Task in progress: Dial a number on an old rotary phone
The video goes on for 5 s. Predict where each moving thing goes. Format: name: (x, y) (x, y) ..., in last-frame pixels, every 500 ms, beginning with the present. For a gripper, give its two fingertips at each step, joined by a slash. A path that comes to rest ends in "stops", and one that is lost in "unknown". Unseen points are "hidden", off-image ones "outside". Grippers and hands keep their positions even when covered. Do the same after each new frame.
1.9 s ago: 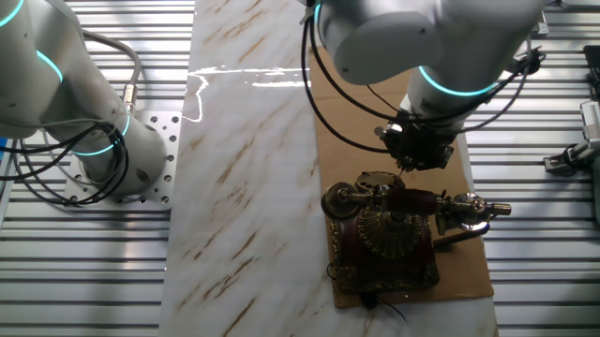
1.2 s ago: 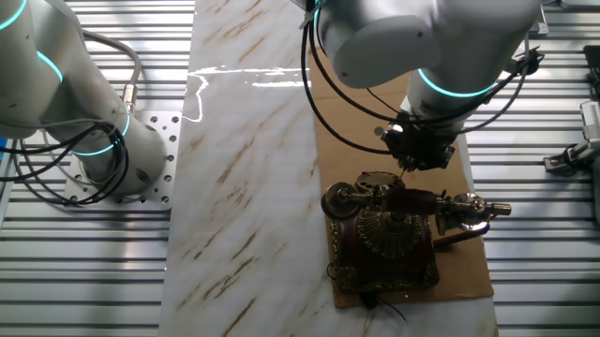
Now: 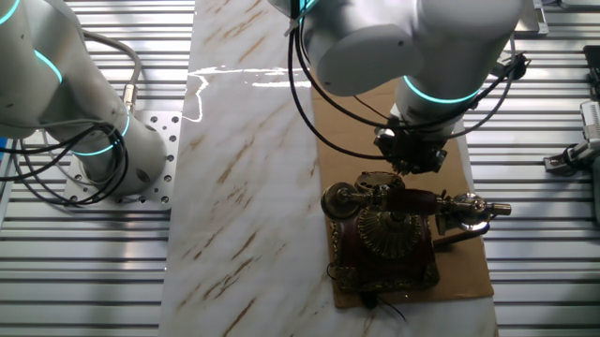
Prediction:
small black screwdriver with green cap: (402, 165) (402, 166) (411, 143) (413, 135) (416, 129) (419, 124) (415, 136) stops
gripper: (399, 170)/(403, 171) (400, 169)/(403, 170) (407, 152)/(411, 154) (409, 141)/(413, 143) (414, 136)/(417, 137) (415, 134)/(418, 136) (408, 131)/(425, 139) (414, 131)/(424, 136) (440, 144)/(449, 148) (448, 155)/(458, 159) (450, 155)/(459, 159)

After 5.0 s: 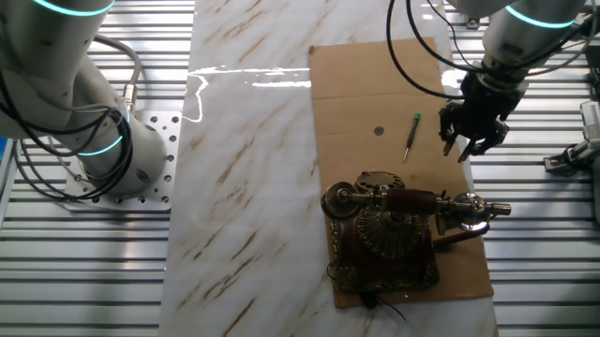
gripper: (450, 155)/(459, 159) (448, 155)/(458, 160) (442, 144)/(460, 154) (427, 136)/(446, 146) (418, 131)/(436, 139) (418, 125)/(436, 134) (420, 126)/(438, 135) (420, 127)/(438, 136) (420, 127)/(438, 136) (412, 120)/(439, 134) (407, 120)/(435, 132)

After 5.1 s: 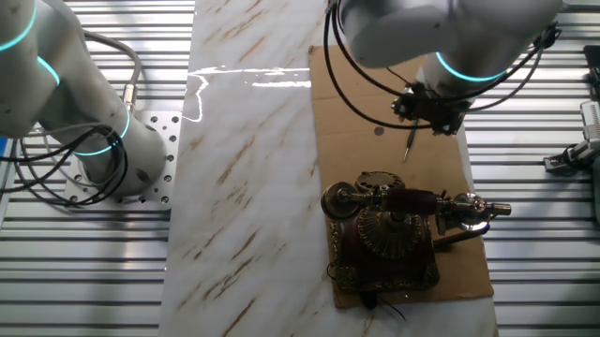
gripper: (406, 121)/(433, 133) (407, 131)/(434, 142) (406, 137)/(424, 144) (406, 138)/(424, 146) (406, 140)/(423, 148) (409, 140)/(417, 144) (409, 141)/(417, 145) (410, 141)/(415, 144) (410, 141)/(413, 142) (412, 141)/(415, 142) (418, 150)/(422, 151)

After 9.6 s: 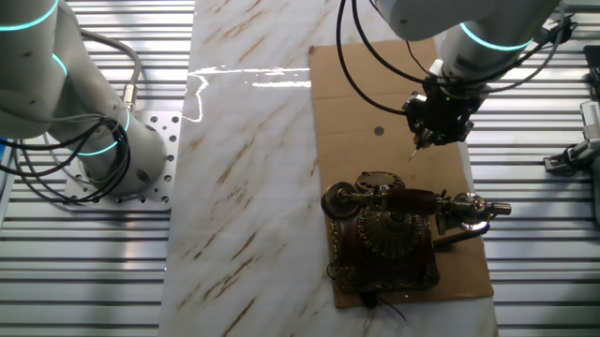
small black screwdriver with green cap: (421, 139) (416, 131) (412, 123) (410, 121) (410, 123) (413, 123) (408, 126) (407, 126) (401, 132) stops
gripper: (420, 143)/(423, 145) (418, 132)/(421, 134) (409, 118)/(413, 120) (407, 118)/(410, 120) (406, 121)/(410, 122) (410, 120)/(414, 122) (404, 122)/(408, 124) (404, 122)/(408, 124) (400, 129)/(404, 130) (395, 134)/(399, 135) (396, 134)/(400, 136)

